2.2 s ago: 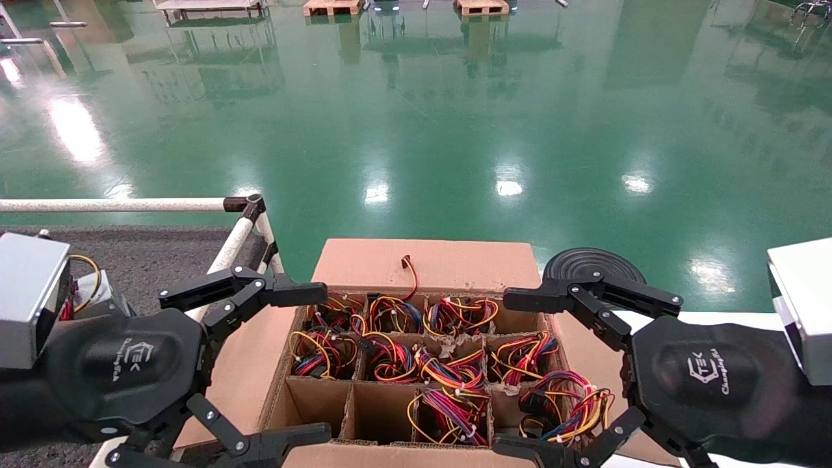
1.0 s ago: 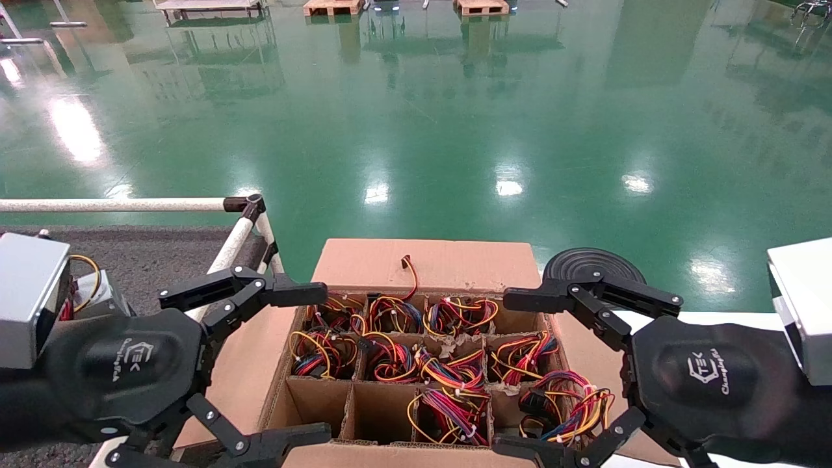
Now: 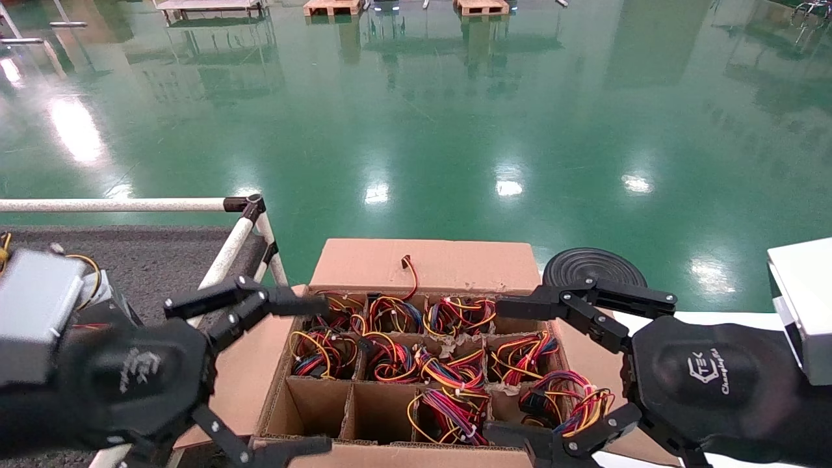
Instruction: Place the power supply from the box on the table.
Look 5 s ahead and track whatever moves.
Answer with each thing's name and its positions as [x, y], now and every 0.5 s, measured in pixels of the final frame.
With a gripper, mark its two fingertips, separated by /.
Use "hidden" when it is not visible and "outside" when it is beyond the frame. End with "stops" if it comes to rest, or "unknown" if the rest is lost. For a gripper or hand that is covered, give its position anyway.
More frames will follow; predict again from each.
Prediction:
robot's left gripper: [334, 451]/[334, 342] [333, 465]/[339, 376] [349, 456]/[358, 377] [380, 456]/[388, 378] [395, 450]/[404, 375] [405, 438]/[413, 365] [415, 442]/[423, 367] [430, 435]/[439, 361] [434, 431]/[447, 364] [441, 433]/[457, 367] [446, 430]/[461, 365]
robot's right gripper: [598, 466]/[595, 340] [585, 445]/[585, 352] [574, 414]/[574, 373] [571, 397]/[572, 388] stops

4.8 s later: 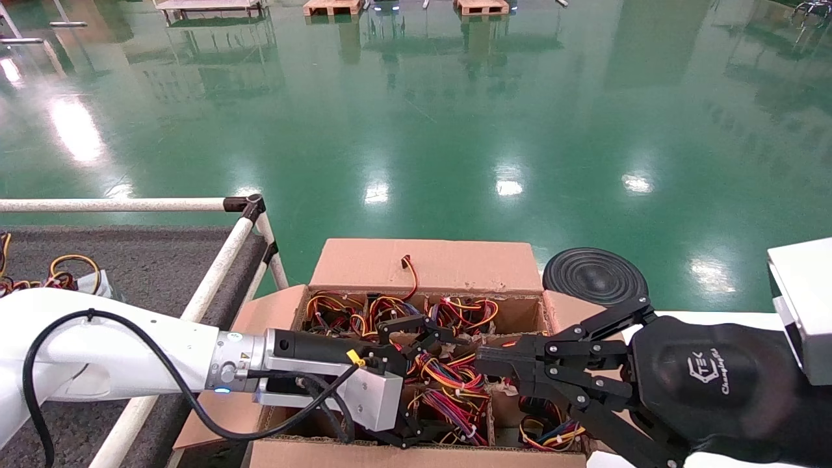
gray power supply with colored cables: [451, 424] [451, 424] [452, 423] [454, 422] [455, 420] [458, 397] [458, 338] [442, 242] [359, 193] [263, 163] [200, 161]
robot's left gripper: [445, 431]/[460, 366] [448, 429]/[462, 364] [452, 425]/[465, 366] [462, 410]/[469, 375] [466, 394]/[468, 383] [476, 336]/[477, 331] [492, 258]/[493, 252] [468, 126]/[468, 119] [369, 32]/[367, 27] [246, 47]/[244, 43] [177, 68]/[174, 64]

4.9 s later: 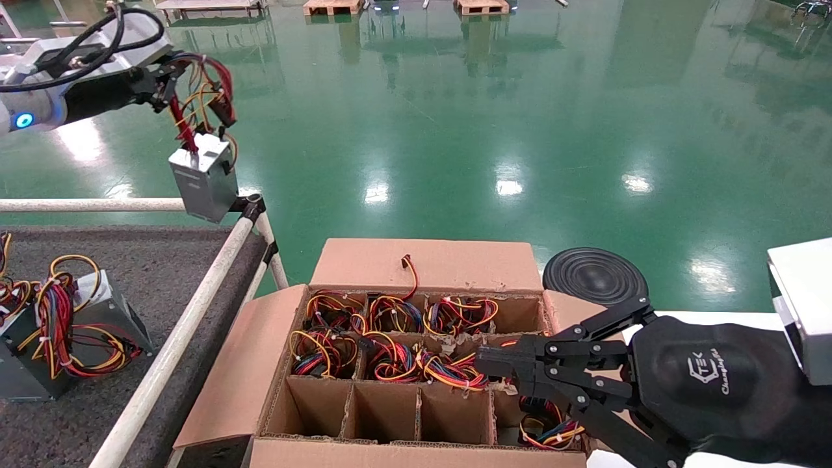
gray power supply with colored cables: [204, 159] [182, 169] [174, 174] [183, 174] [198, 171] [207, 181] [195, 184] [166, 185] [135, 189] [134, 221] [132, 244]
robot's left gripper: [187, 64]/[184, 61] [148, 77]/[145, 73] [145, 73]/[142, 69] [168, 58]/[165, 54] [177, 58]/[174, 54] [178, 66]/[175, 62] [158, 70]/[155, 67] [113, 68]/[110, 65] [94, 80]/[91, 77] [96, 113]/[92, 109] [107, 155]/[104, 152]

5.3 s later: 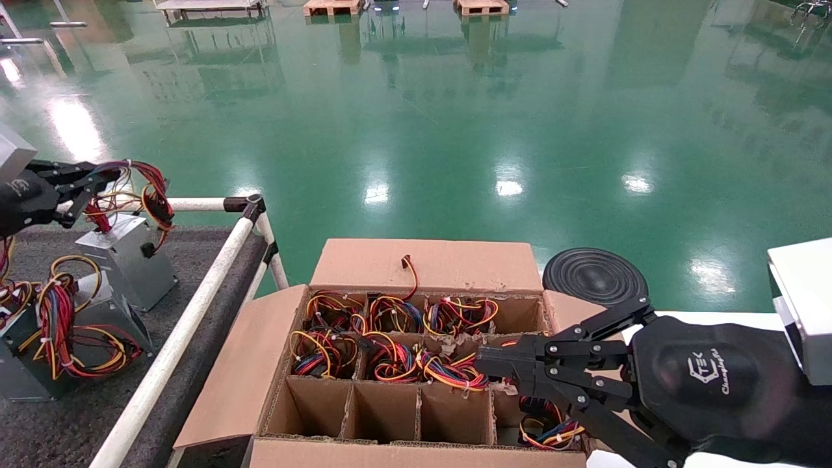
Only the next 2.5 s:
robot's left gripper: [113, 177]/[111, 174] [114, 185]/[110, 181] [118, 183]/[101, 168] [124, 160]/[90, 128] [148, 117]/[101, 68] [220, 96]/[174, 38]

